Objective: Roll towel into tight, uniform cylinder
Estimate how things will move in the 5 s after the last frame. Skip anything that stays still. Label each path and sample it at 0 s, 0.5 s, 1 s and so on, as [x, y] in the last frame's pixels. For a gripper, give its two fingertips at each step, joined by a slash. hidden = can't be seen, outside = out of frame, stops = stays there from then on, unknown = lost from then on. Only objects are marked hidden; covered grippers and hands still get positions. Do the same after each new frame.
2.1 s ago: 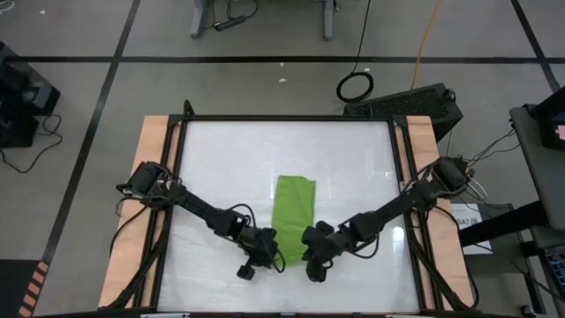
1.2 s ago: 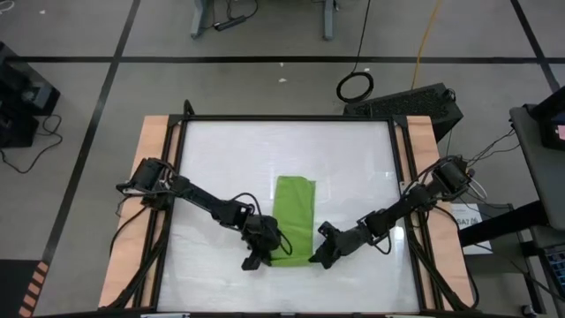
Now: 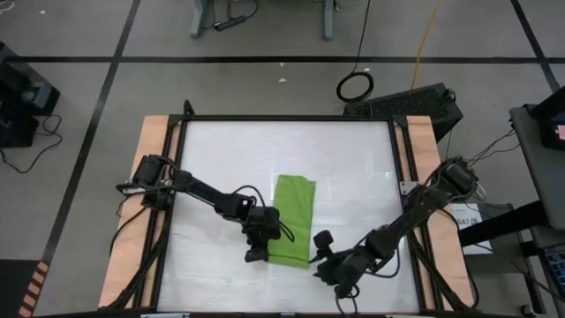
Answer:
robot's right gripper: [314, 274]/[310, 263] [314, 276]/[309, 267] [311, 272]/[306, 263] [311, 266]/[306, 258] [307, 265]/[304, 258] [309, 270]/[304, 262] [309, 267]/[304, 259] [309, 262]/[305, 253] [306, 271]/[301, 262] [307, 270]/[302, 262] [305, 265]/[301, 257]

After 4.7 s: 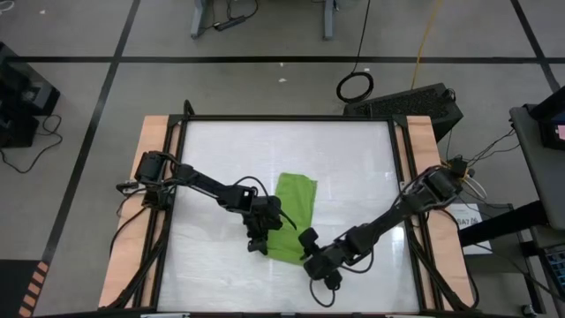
robot's left gripper: [266, 254]/[266, 254] [265, 255]/[264, 257] [271, 242]/[268, 250] [272, 246]/[266, 255] [274, 250]/[265, 261] [272, 254]/[269, 258] [273, 257]/[273, 258] [272, 254]/[272, 255] [273, 254]/[273, 254] [274, 249]/[274, 249] [273, 247]/[273, 247]
robot's right gripper: [306, 267]/[301, 259] [305, 263]/[301, 255] [304, 256]/[303, 255] [305, 261]/[305, 261] [304, 262]/[304, 262] [304, 263]/[304, 263] [311, 263]/[311, 263] [313, 262]/[313, 259] [316, 275]/[314, 262] [312, 260]/[310, 251] [310, 257]/[308, 249]

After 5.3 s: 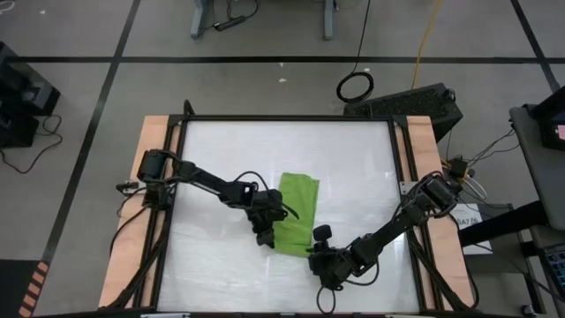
robot's left gripper: [273, 247]/[273, 247] [273, 244]/[272, 251] [273, 237]/[268, 249] [279, 246]/[272, 258] [279, 244]/[274, 252] [276, 252]/[276, 253] [274, 251]/[274, 251] [273, 242]/[273, 242] [273, 242]/[273, 242] [272, 241]/[273, 243] [279, 234]/[276, 244]
robot's right gripper: [308, 254]/[307, 249] [311, 255]/[311, 254] [313, 261]/[313, 261] [312, 262]/[312, 262] [312, 262]/[312, 262] [313, 262]/[313, 262] [314, 257]/[314, 255] [317, 263]/[314, 253] [309, 253]/[307, 244] [310, 253]/[310, 252] [313, 257]/[313, 257]

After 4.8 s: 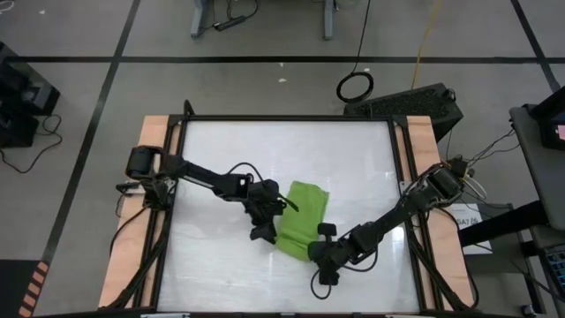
robot's left gripper: [275, 237]/[274, 244] [281, 243]/[274, 255] [281, 238]/[275, 249] [278, 240]/[278, 241] [278, 243]/[278, 243] [280, 235]/[280, 235] [281, 231]/[281, 231] [277, 236]/[276, 241] [275, 233]/[272, 240] [287, 229]/[283, 239] [286, 239]/[284, 244]
robot's right gripper: [313, 257]/[313, 257] [311, 256]/[311, 256] [310, 255]/[310, 255] [312, 260]/[312, 258] [318, 260]/[316, 245] [320, 258]/[318, 245] [315, 252]/[314, 240] [312, 244]/[312, 243] [314, 256]/[314, 256] stops

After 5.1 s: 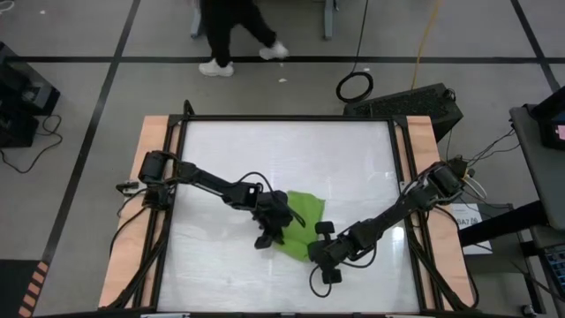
robot's left gripper: [284, 242]/[283, 244] [281, 249]/[281, 249] [280, 250]/[280, 250] [273, 254]/[273, 254] [269, 249]/[269, 249] [273, 242]/[273, 242] [277, 242]/[277, 242] [278, 236]/[278, 236] [277, 235]/[277, 236] [287, 229]/[285, 237] [289, 233]/[283, 244]
robot's right gripper: [314, 256]/[314, 256] [314, 246]/[314, 236] [307, 227]/[308, 220] [314, 223]/[314, 221] [317, 223]/[317, 221] [312, 223]/[313, 215] [316, 249]/[313, 238] [309, 261]/[307, 248] [308, 250]/[309, 243] [310, 252]/[310, 251] [308, 263]/[308, 262]

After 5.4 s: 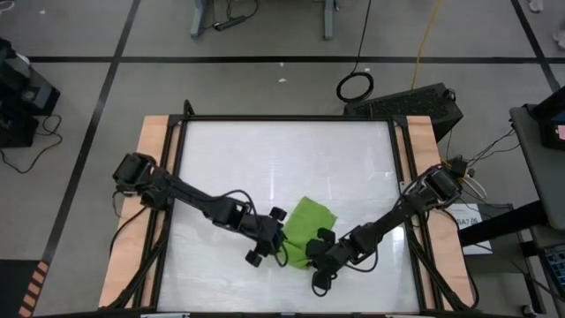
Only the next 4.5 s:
robot's left gripper: [288, 238]/[282, 249] [283, 249]/[275, 259] [285, 242]/[279, 251] [281, 253]/[281, 254] [279, 261]/[279, 261] [288, 258]/[288, 258] stops
robot's right gripper: [307, 263]/[307, 262] [307, 263]/[307, 263] [310, 269]/[310, 269] [314, 269]/[314, 264] [325, 267]/[324, 252] [331, 265]/[330, 251] [331, 265]/[331, 251] [325, 266]/[325, 252] stops

